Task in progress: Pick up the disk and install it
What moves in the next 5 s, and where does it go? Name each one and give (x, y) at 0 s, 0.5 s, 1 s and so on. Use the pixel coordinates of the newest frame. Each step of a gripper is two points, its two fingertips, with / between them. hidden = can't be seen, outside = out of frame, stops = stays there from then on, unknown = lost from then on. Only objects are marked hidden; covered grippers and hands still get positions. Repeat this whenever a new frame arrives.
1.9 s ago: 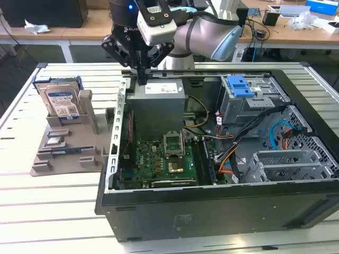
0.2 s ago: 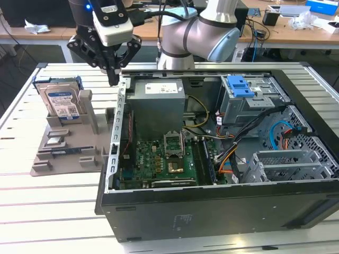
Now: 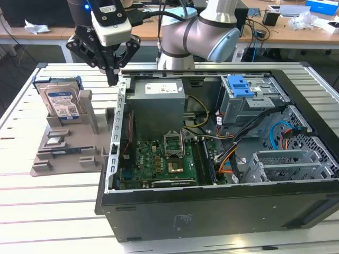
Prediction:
gripper: (113, 83)/(113, 83) (102, 83)/(102, 83) (94, 84)/(93, 84) (87, 84)/(86, 84) (80, 84)/(80, 84) (75, 84)/(75, 84) (69, 84)/(68, 84) (64, 84)/(64, 84) (59, 84)/(59, 84) (55, 84)/(54, 84) (51, 84)/(51, 84)

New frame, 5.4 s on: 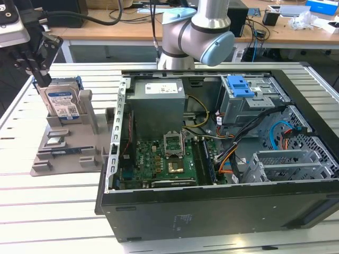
gripper: (47, 84)/(47, 84) (43, 84)/(42, 84) (38, 85)/(37, 85) (32, 85)/(32, 85) (28, 83)/(28, 83) (26, 81)/(26, 81) (28, 77)/(27, 77) stops

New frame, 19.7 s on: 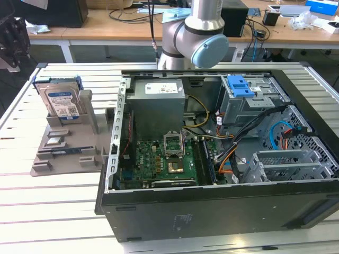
gripper: (29, 73)/(26, 78) (30, 69)/(23, 81) (30, 69)/(23, 81) (32, 67)/(25, 78) (34, 66)/(27, 77) (35, 66)/(28, 76) (37, 65)/(30, 76) (38, 65)/(32, 75) (40, 66)/(34, 76) (42, 68)/(36, 78) (44, 71)/(38, 81)

